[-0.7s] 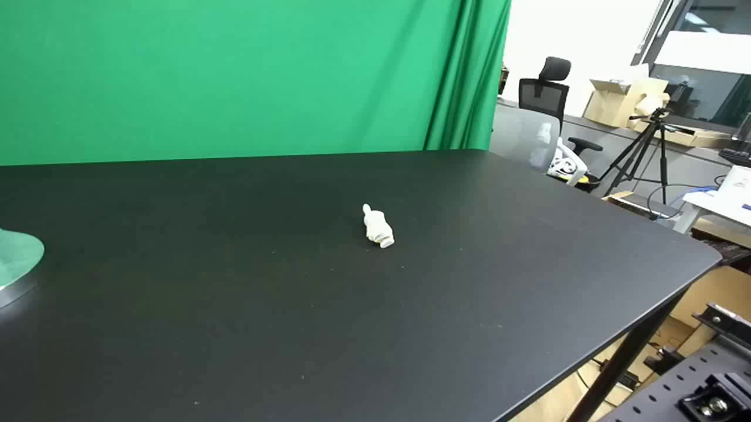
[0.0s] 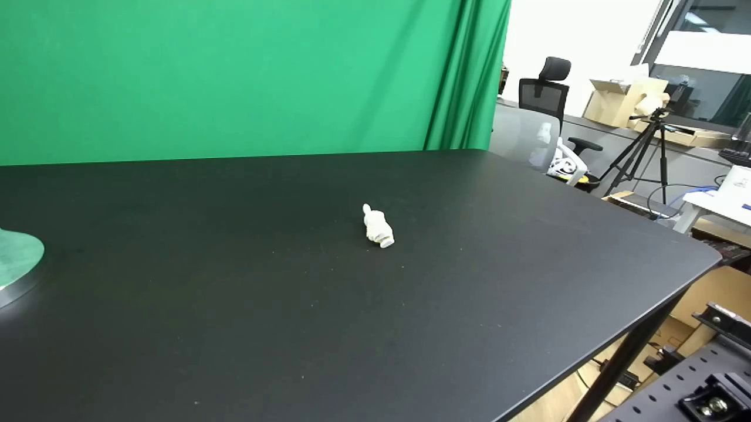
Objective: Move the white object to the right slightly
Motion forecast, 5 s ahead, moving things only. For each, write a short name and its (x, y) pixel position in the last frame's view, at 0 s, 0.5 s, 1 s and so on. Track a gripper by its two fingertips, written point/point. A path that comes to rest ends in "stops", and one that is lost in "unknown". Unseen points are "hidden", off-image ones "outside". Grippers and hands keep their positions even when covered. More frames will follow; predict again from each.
small white figurine: (378, 227) (378, 227) (378, 227) (378, 227) (378, 227) (378, 227) (378, 227) (378, 227) (381, 227) (395, 225) (431, 217)
black two-finger gripper: outside outside outside (387, 67)/(447, 63) (381, 80)/(441, 77) (367, 135)/(424, 138) (354, 183)/(410, 186) (353, 206)/(410, 209) (365, 217)/(400, 219) (385, 221)/(405, 221) (420, 213)/(439, 213)

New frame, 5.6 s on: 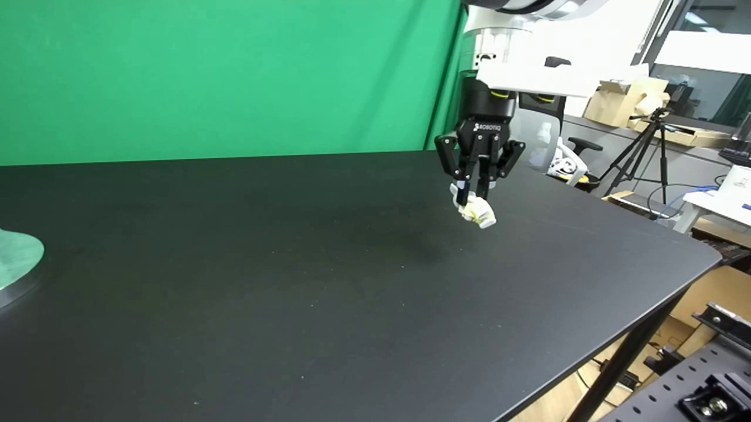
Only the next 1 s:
small white figurine: (473, 207) (451, 231) (426, 232)
black two-finger gripper: (461, 204)/(481, 204) (482, 204)/(517, 207) (471, 195)/(527, 196)

